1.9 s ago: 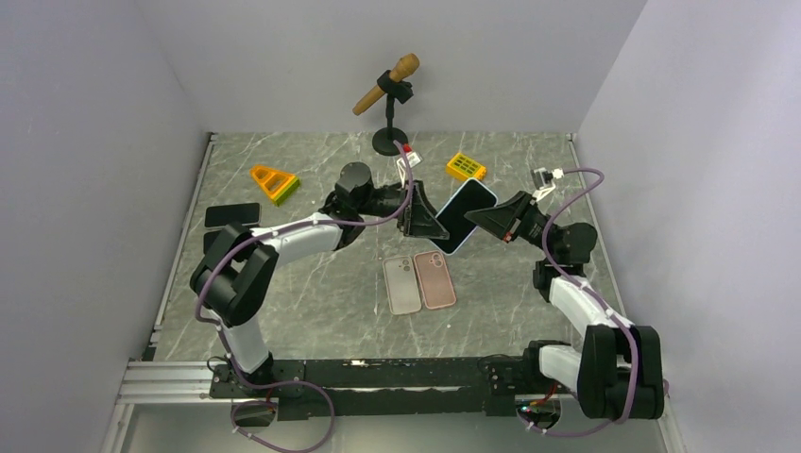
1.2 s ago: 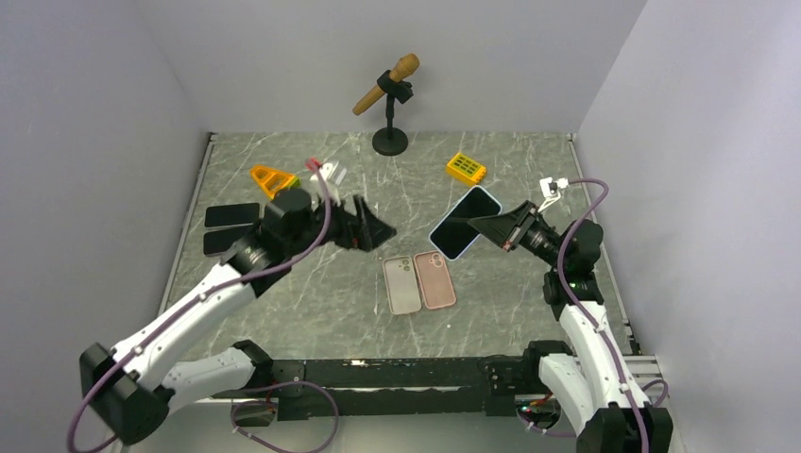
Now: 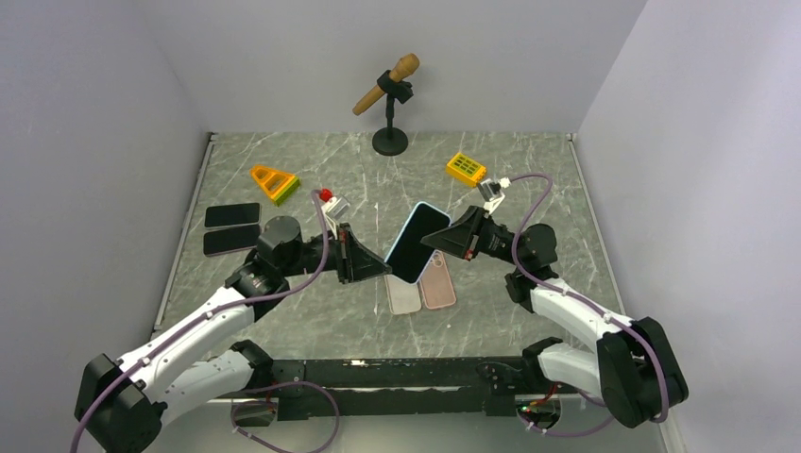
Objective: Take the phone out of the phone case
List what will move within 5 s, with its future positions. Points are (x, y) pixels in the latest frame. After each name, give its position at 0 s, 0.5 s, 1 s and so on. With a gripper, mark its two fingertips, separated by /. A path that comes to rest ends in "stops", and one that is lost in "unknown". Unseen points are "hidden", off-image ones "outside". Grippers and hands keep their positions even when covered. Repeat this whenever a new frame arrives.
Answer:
black phone: (417, 241) (411, 251) (402, 245) (402, 237) (398, 231) (400, 231) (401, 226) (403, 219) (405, 217) (407, 226) (406, 231)
light blue phone case: (417, 241) (411, 251) (402, 245) (402, 237) (398, 231) (400, 231) (401, 226) (402, 219) (403, 215) (406, 225) (406, 230)
robot's left gripper: (391, 267)/(391, 267) (389, 287)/(389, 288) (390, 246)/(390, 246) (366, 257)/(371, 287) (378, 253)/(377, 268) (378, 256)/(377, 266) (379, 258)/(378, 262) (381, 251)/(381, 254) (378, 241)/(380, 244) (353, 248)/(365, 267) (372, 257)/(376, 266)
robot's right gripper: (422, 238)/(421, 238) (416, 246)/(415, 245) (402, 240)/(400, 240) (407, 225)/(405, 225) (402, 221)/(400, 221) (403, 220)/(401, 221) (405, 217)/(403, 218) (405, 206)/(404, 207) (406, 199)/(404, 200) (411, 215)/(409, 214) (408, 220)/(407, 219)

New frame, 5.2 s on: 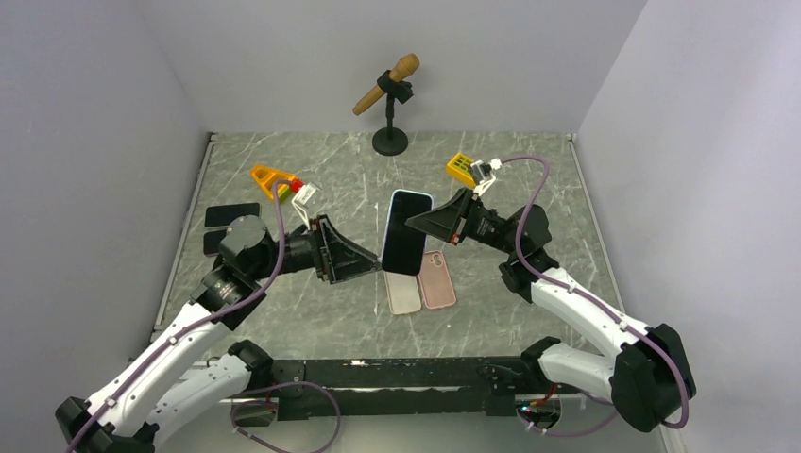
black phone: (405, 233) (405, 230) (406, 228) (404, 227) (402, 227) (402, 221) (384, 204) (369, 191) (367, 195) (380, 223) (334, 235)
light blue phone case: (405, 231) (405, 229) (406, 227) (404, 226) (402, 226) (402, 219) (384, 203) (368, 190) (367, 194) (363, 183) (406, 181)
robot's left gripper: (376, 256)/(381, 262) (381, 253)/(386, 255) (379, 253)/(383, 254) (380, 258)/(384, 258) (392, 258)/(395, 258) (401, 250)/(401, 250) (381, 218)/(381, 217) (379, 215)/(379, 215) (378, 220)/(378, 219) (394, 254)/(394, 253) (364, 256)/(364, 255)
robot's right gripper: (408, 219)/(407, 219) (406, 218)/(406, 218) (407, 217)/(407, 217) (405, 214)/(405, 214) (400, 216)/(400, 217) (402, 215)/(401, 215) (403, 234)/(403, 233) (378, 243)/(378, 242) (372, 234)/(373, 233) (360, 220)/(360, 220) (407, 207)/(408, 208)

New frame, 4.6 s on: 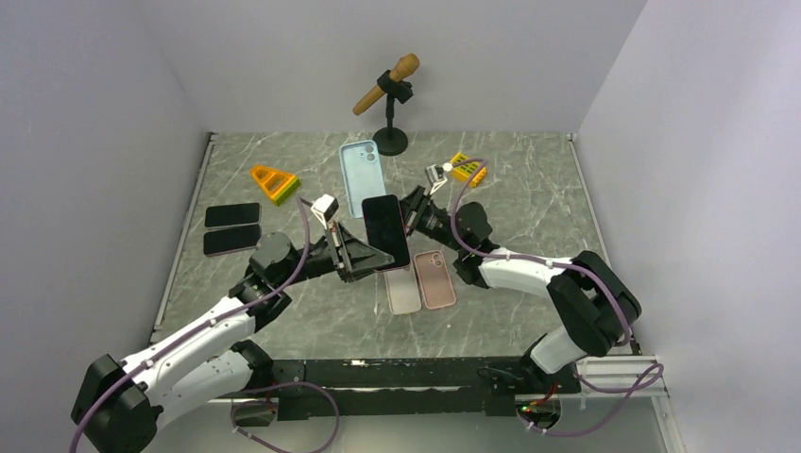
black phone: (386, 233) (315, 236) (230, 267) stops
light blue phone case: (363, 179) (423, 181) (451, 182) (452, 192) (457, 215) (462, 239) (469, 261) (465, 269) (465, 276) stops
robot's left gripper: (394, 258)/(394, 258) (332, 252)/(332, 251) (247, 276)/(247, 275) (245, 267)/(245, 265) (245, 270)/(241, 239) (256, 281)/(254, 247) (288, 226)/(297, 196) (339, 209)/(354, 191) (344, 206)/(357, 191) (337, 203)/(352, 189) (338, 204)/(353, 190)
robot's right gripper: (365, 211)/(365, 212) (420, 211)/(422, 212) (446, 215)/(449, 215) (447, 220)/(449, 220) (443, 236)/(445, 236) (460, 263)/(463, 264) (469, 283)/(472, 284) (464, 291)/(466, 293) (464, 283)/(490, 298) (461, 246)/(484, 257) (441, 267)/(449, 268)

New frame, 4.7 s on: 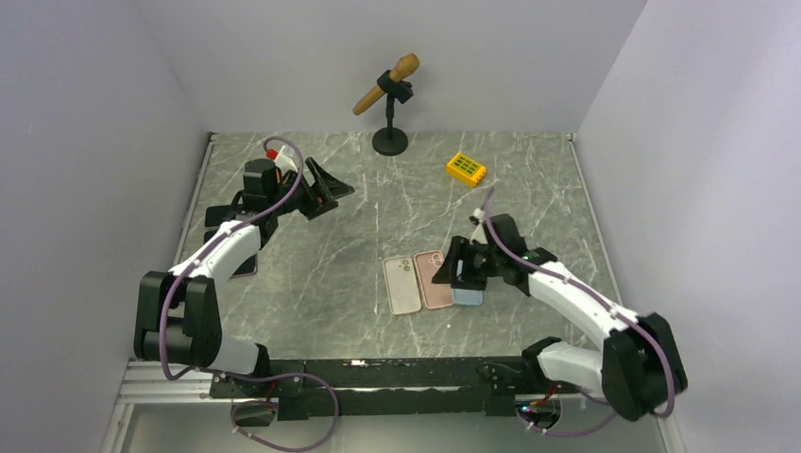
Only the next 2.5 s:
robot's left gripper: (337, 203)/(353, 189) (338, 203)/(353, 189) (339, 202)/(354, 188) (341, 203)/(355, 189) (334, 201)/(355, 193) (272, 189)/(307, 203)
robot's right gripper: (435, 279)/(452, 283) (449, 267)/(457, 267) (451, 269)/(455, 269) (455, 268)/(457, 268) (450, 236)/(485, 234) (505, 210)/(543, 209)

